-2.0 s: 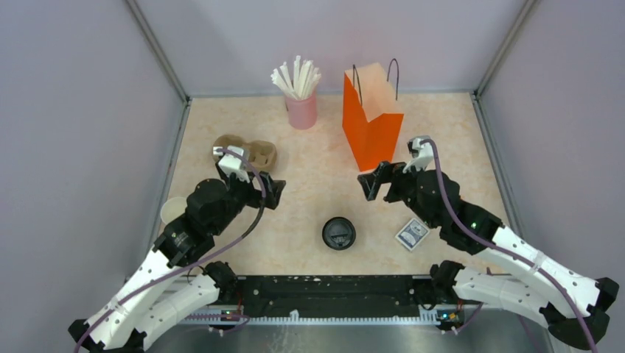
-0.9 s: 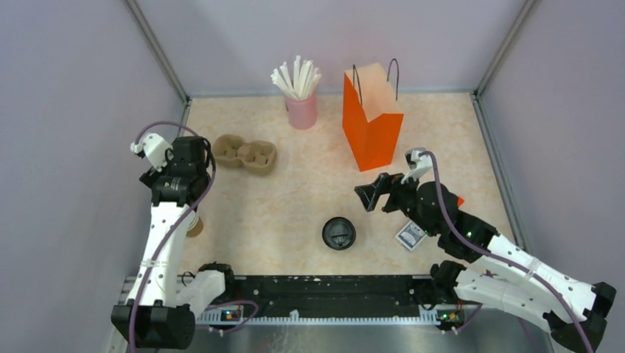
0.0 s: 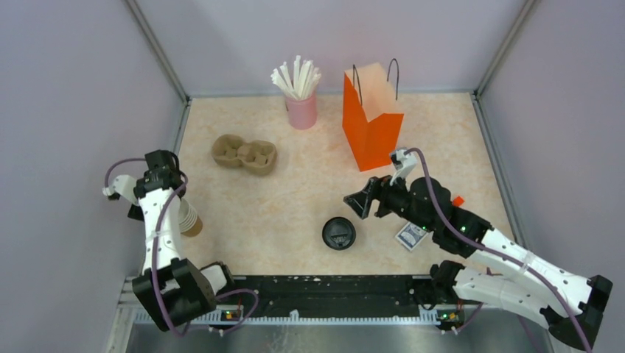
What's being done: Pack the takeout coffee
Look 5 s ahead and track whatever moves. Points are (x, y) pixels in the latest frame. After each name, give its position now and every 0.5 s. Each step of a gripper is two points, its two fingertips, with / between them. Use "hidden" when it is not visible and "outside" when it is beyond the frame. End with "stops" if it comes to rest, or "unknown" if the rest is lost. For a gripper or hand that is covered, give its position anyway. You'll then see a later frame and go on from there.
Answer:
stack of paper cups: (184, 218) (184, 218) (184, 218) (184, 218) (183, 214) (210, 206) (246, 198) (263, 208) stops
single paper cup: (178, 214) (178, 214) (178, 214) (178, 214) (178, 209) (207, 200) (244, 192) (259, 202) (258, 199) stops
robot's left gripper: (156, 226)/(162, 209) (159, 227)/(164, 212) (160, 225)/(164, 212) (162, 225)/(165, 216) (165, 220)/(165, 220) (198, 196)/(198, 196) (233, 194)/(233, 194) (243, 203)/(243, 203) stops
robot's right gripper: (346, 197)/(365, 190) (350, 196)/(367, 189) (350, 196)/(368, 189) (351, 195)/(369, 189) (352, 197)/(370, 192) (341, 191)/(360, 185) (291, 194)/(308, 192) (275, 208)/(288, 210) stops

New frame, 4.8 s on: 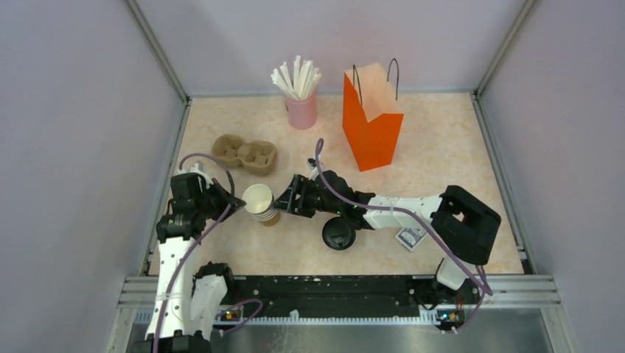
stack of paper cups: (263, 207) (264, 204) (264, 201) (257, 202) (248, 205) (239, 209) (230, 213) stops
single paper cup: (259, 200) (256, 187) (232, 162) (225, 154) (238, 161) (255, 170) (273, 180) (298, 203) (302, 210) stops
robot's left gripper: (244, 202)/(244, 202) (239, 190)/(239, 190) (217, 165)/(217, 165) (207, 157)/(207, 157) (209, 157)/(209, 157) (219, 157)/(219, 157) (258, 178)/(258, 178) (289, 201)/(289, 201) (278, 194)/(304, 194) (253, 178)/(280, 181) (247, 181)/(275, 187)
robot's right gripper: (272, 206)/(283, 209) (274, 207)/(285, 210) (269, 205)/(283, 207) (256, 203)/(274, 202) (228, 217)/(245, 214) (251, 215)/(270, 208) (312, 213)/(330, 203) (332, 206)/(354, 198) (335, 211)/(351, 205) (332, 227)/(338, 225) (323, 233)/(329, 231)

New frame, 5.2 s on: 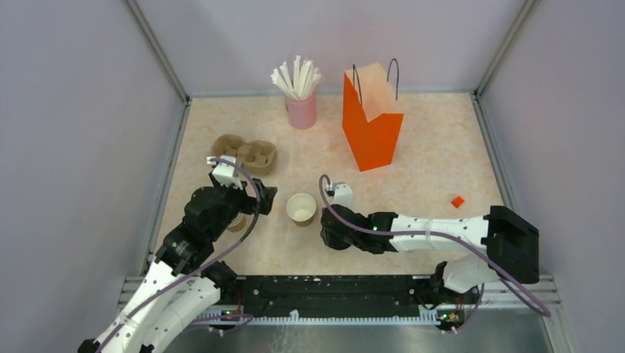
robot's right gripper: (322, 233)/(327, 232) (329, 230)/(329, 230) (337, 225)/(337, 225) (334, 223)/(334, 223) (334, 222)/(334, 222) (332, 225)/(335, 225) (332, 227)/(335, 226) (337, 212)/(344, 209) (356, 210)/(362, 209) (355, 215)/(360, 213) (355, 214)/(357, 213)

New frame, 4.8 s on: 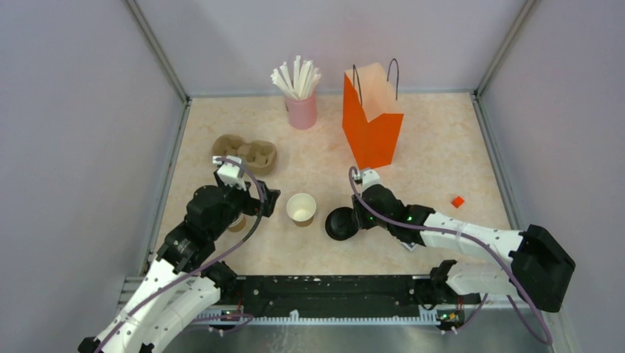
black cup lid: (342, 223) (342, 221) (343, 218) (336, 214) (321, 208) (314, 208) stops
robot's left gripper: (252, 182)/(279, 190) (252, 182)/(279, 190) (252, 182)/(279, 190) (260, 184)/(286, 194) (299, 195)/(314, 207) (310, 202)/(313, 205) (308, 200)/(311, 201) stops
robot's right gripper: (354, 215)/(358, 213) (357, 212)/(357, 212) (358, 211)/(358, 211) (354, 209)/(354, 209) (331, 198)/(331, 198) (327, 200)/(327, 200) (326, 200)/(329, 198) (322, 209)/(331, 191) (309, 239)/(314, 215) (309, 220)/(316, 206) (311, 213)/(313, 210)

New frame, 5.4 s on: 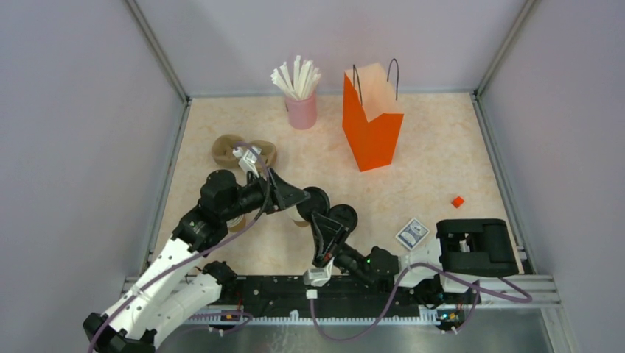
black cup lid: (312, 204) (313, 197) (312, 193) (307, 194) (301, 201) (299, 204) (300, 206) (301, 205) stops
robot's left gripper: (299, 196)/(309, 193) (263, 156)/(287, 155) (252, 165)/(276, 162) (257, 179)/(276, 175) (266, 193)/(281, 191) (271, 198)/(284, 195) (276, 202)/(287, 199) (279, 203)/(289, 201) (282, 205)/(291, 203) stops
robot's right gripper: (311, 215)/(312, 213) (310, 216)/(312, 213) (315, 199)/(317, 197) (309, 193)/(310, 192) (304, 196)/(305, 196) (298, 199)/(299, 199) (299, 201)/(301, 201) (301, 200)/(303, 201) (302, 199)/(303, 200) (304, 194)/(305, 195) (306, 195)/(307, 196)

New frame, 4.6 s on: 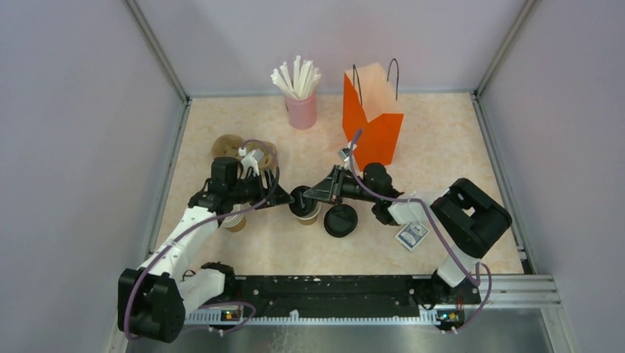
robot's left gripper: (283, 201)/(294, 199) (285, 203)/(295, 200) (289, 206)/(297, 204) (290, 206)/(298, 204) (290, 206)/(298, 204) (291, 206)/(299, 204) (291, 204)/(299, 202) (289, 203)/(298, 201) (289, 208)/(298, 205) stops
robot's right gripper: (305, 194)/(306, 194) (306, 196)/(307, 197) (307, 195)/(309, 197) (310, 196)/(313, 198) (310, 194)/(314, 197) (310, 190)/(315, 193) (311, 181)/(325, 182) (310, 196)/(327, 189) (309, 203)/(326, 195) (309, 203)/(323, 196) (309, 200)/(320, 195)

